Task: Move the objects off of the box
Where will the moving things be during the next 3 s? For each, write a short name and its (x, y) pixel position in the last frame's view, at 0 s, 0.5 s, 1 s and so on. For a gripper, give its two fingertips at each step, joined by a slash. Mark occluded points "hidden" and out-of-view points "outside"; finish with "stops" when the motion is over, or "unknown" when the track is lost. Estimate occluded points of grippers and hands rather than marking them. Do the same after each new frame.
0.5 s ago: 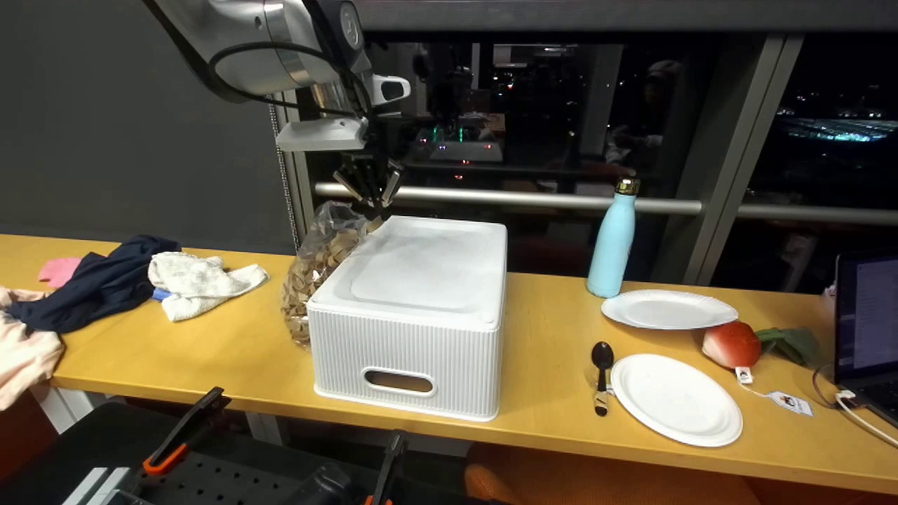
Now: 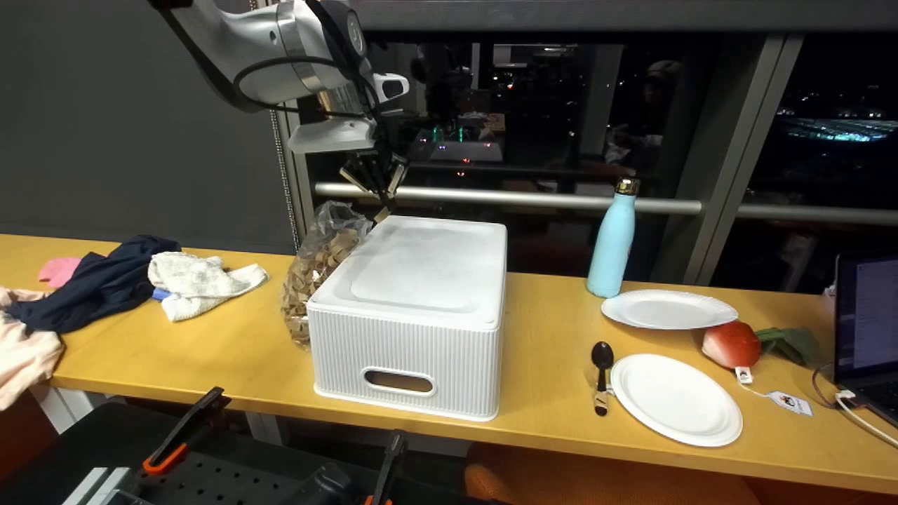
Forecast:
small wooden block: (382, 215) (370, 214) (358, 214) (348, 213) hidden hidden hidden
gripper: (393, 208)/(391, 208) (362, 208)/(361, 208) (354, 204)/(353, 204) (360, 205)/(347, 206) (375, 193)/(341, 195) (377, 177)/(337, 178) (372, 175)/(332, 170)

